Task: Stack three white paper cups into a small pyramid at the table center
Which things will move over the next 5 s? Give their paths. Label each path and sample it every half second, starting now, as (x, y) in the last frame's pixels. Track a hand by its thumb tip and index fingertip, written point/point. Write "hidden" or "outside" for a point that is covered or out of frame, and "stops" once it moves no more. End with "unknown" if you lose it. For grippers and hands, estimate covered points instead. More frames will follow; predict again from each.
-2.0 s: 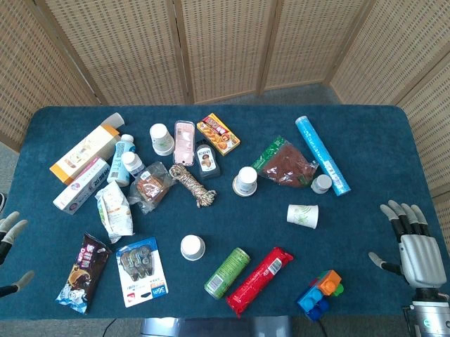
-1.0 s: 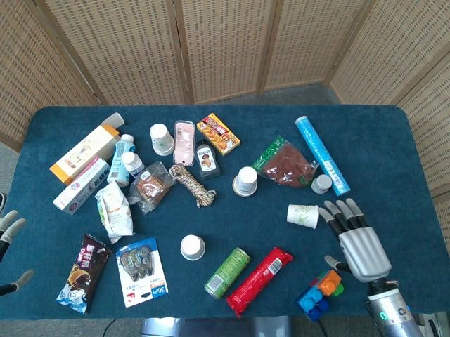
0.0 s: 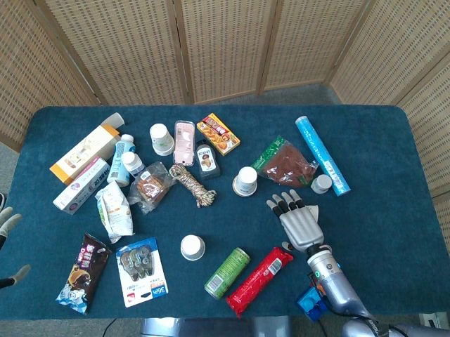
white paper cup: (303, 216) (303, 216) (303, 216) (303, 216) (300, 215) (292, 209) (283, 206) (282, 198) (284, 194) (289, 195) (292, 198)
left robot hand: (30, 266)/(20, 216) (32, 265)/(22, 215) (33, 265)/(25, 215) (34, 265)/(25, 216) (35, 266)/(27, 216) (37, 268)/(30, 218) (38, 268)/(31, 218) (39, 268)/(32, 218) (40, 268)/(33, 219) (42, 269)/(36, 219) (44, 269)/(38, 220)
right robot hand: (283, 244)/(267, 201) (291, 234)/(278, 195) (301, 230)/(292, 196) (300, 227)/(294, 199) (297, 225)/(294, 199) (285, 220)/(287, 194) (275, 215)/(279, 190) (273, 208)/(278, 183) (275, 203)/(279, 178) (280, 204)/(285, 179) (285, 206)/(289, 182)

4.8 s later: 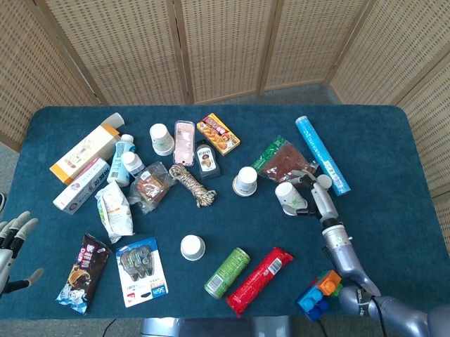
white paper cup: (291, 198) (294, 199) (299, 198) (303, 197) (310, 203) (310, 203) (310, 203) (310, 203) (310, 203) (309, 205) (301, 209)
right robot hand: (283, 206)/(288, 181) (287, 207)/(291, 183) (292, 207)/(295, 182) (300, 205)/(300, 178) (304, 204)/(312, 180) (311, 199)/(313, 166) (319, 207)/(320, 170) (318, 213)/(315, 176) (313, 213)/(309, 179) (310, 213)/(305, 184) (301, 215)/(296, 193)

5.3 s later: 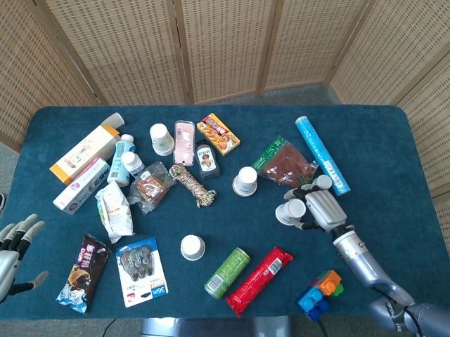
white paper cup: (290, 212) (270, 217) (257, 220) stops
left robot hand: (48, 272)/(44, 223) (47, 271)/(43, 222) (47, 271)/(42, 222) (47, 271)/(43, 222) (48, 271)/(43, 222) (50, 271)/(46, 221) (61, 269)/(62, 219) (93, 263)/(104, 217) (134, 264)/(156, 222) (169, 264)/(194, 226) (183, 259)/(208, 222)
right robot hand: (290, 219)/(285, 197) (270, 225)/(263, 203) (257, 228)/(247, 203) (262, 230)/(250, 190) (280, 226)/(273, 180) (321, 219)/(333, 170) (352, 230)/(373, 181) (370, 235)/(397, 186) (379, 234)/(409, 185) (381, 232)/(410, 184) (382, 232)/(413, 183)

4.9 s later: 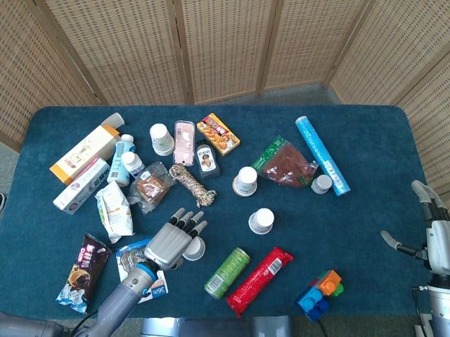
white paper cup: (193, 247) (195, 243) (196, 240) (200, 233) (204, 232) (202, 232) (203, 229) (212, 223) (224, 222) (235, 222) (239, 222)
left robot hand: (182, 260)/(207, 223) (187, 256)/(211, 219) (188, 252)/(209, 219) (193, 241)/(209, 213) (198, 238)/(215, 210) (196, 239)/(211, 214) (194, 239)/(207, 214) (201, 235)/(214, 209) (212, 234)/(226, 207) (222, 234)/(236, 206) (227, 233)/(241, 204)

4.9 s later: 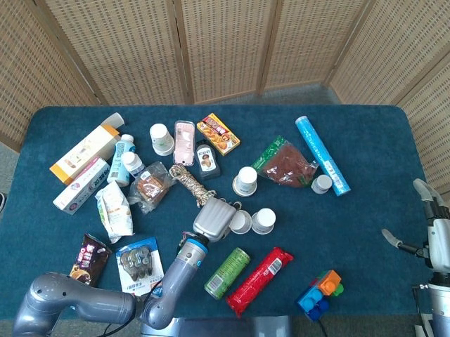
left robot hand: (227, 233)/(240, 206) (228, 231)/(244, 196) (204, 226)/(222, 188) (170, 220)/(188, 179) (113, 229)/(127, 184) (71, 246)/(75, 198) (50, 258)/(49, 209) (47, 258)/(46, 208) (46, 257)/(44, 206) stops
right robot hand: (382, 230)/(414, 182) (382, 230)/(413, 183) (380, 232)/(410, 183) (376, 233)/(405, 184) (370, 235)/(395, 186) (364, 238)/(385, 190) (349, 239)/(363, 190) (315, 225)/(315, 175) (277, 207)/(270, 160) (251, 200)/(240, 155) (242, 196)/(233, 158)

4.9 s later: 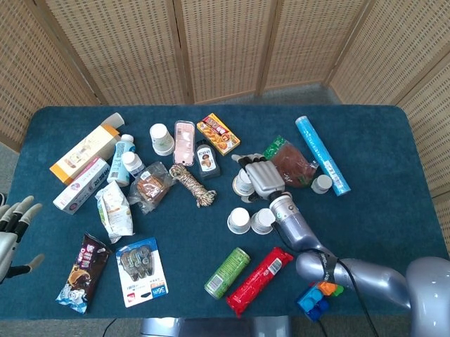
white paper cup: (246, 180) (247, 181) (245, 184) (251, 190) (255, 201) (259, 210) (262, 214) (255, 216) stops
left robot hand: (43, 256)/(41, 205) (43, 255)/(41, 205) (44, 256)/(43, 206) (47, 258)/(46, 208) (48, 258)/(48, 209) (49, 258)/(49, 209) stops
right robot hand: (242, 198)/(232, 157) (244, 188)/(238, 166) (243, 191)/(236, 170) (252, 197)/(245, 175) (256, 209)/(247, 187) (259, 219)/(250, 197) (264, 226)/(252, 200) (255, 225)/(245, 203) (256, 228)/(248, 201) (258, 229)/(250, 196) (268, 225)/(255, 184)

